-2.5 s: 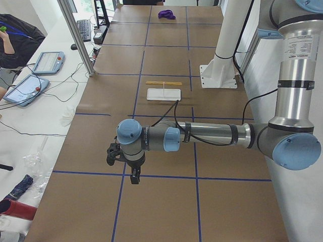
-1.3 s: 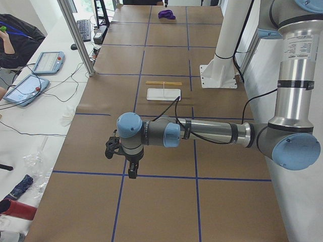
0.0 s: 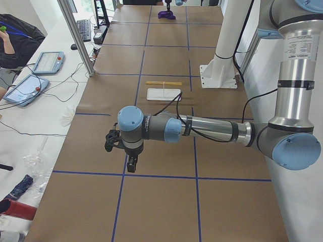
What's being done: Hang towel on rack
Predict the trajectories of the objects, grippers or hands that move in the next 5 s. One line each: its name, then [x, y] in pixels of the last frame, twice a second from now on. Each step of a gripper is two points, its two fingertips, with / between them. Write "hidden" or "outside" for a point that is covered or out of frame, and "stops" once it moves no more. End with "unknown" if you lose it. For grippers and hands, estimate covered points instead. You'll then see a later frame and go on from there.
purple towel: [167, 15] [158, 11] [149, 8] [137, 9] [128, 17] [129, 28] [132, 35] [136, 40] [140, 41] [144, 42] [148, 45]
robot's left gripper: [134, 169]/[138, 151] [133, 167]/[138, 149] [130, 160]/[135, 143] [113, 142]/[122, 126] [110, 118]/[116, 103] [117, 87]/[116, 71] [129, 65]/[126, 50] [138, 52]/[135, 38] [142, 48]/[138, 34] stops
robot's right gripper: [170, 17]/[169, 14] [167, 16]/[167, 15] [156, 8]/[156, 8] [140, 4]/[140, 4] [130, 13]/[130, 13] [134, 25]/[134, 25] [141, 33]/[141, 33] [146, 38]/[146, 38] [152, 41]/[152, 41] stops

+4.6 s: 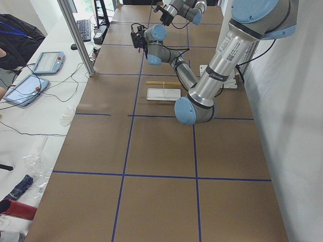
purple towel: [145, 42] [148, 45] [152, 49] [156, 51] [154, 53] [148, 55] [147, 55] [152, 59] [161, 66] [165, 73] [164, 79]
robot's left gripper: [142, 48]/[139, 34] [143, 47]/[139, 35] [142, 42]/[142, 39] [143, 40]/[142, 40] [143, 40]/[142, 39] [137, 38]/[137, 38] [137, 36]/[136, 36] [149, 41]/[148, 41] [160, 50]/[160, 50] [162, 63]/[162, 62] [158, 78]/[158, 78]
robot's right gripper: [154, 41]/[154, 41] [154, 40]/[154, 40] [154, 41]/[154, 41] [154, 40]/[154, 40] [156, 38]/[154, 38] [162, 31]/[160, 31] [154, 16]/[153, 14] [152, 12]/[150, 8] [153, 9]/[150, 3] [154, 8]/[152, 3] [155, 9]/[153, 4]

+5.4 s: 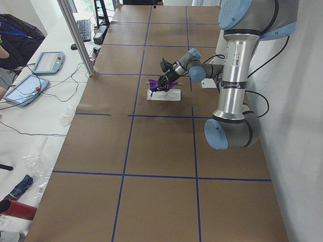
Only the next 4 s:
robot's left gripper: [155, 90]/[155, 90] [153, 97]/[152, 94] [144, 97]/[146, 90] [129, 105]/[135, 99] [120, 131]/[129, 121] [122, 169]/[128, 153] [132, 178]/[135, 159] [137, 177]/[139, 158] [138, 177]/[139, 158]
robot's right gripper: [156, 10]/[154, 5] [156, 10]/[155, 5] [158, 9]/[156, 4] [159, 8]/[158, 4] [160, 6]/[160, 3] [161, 4]/[161, 1] stops

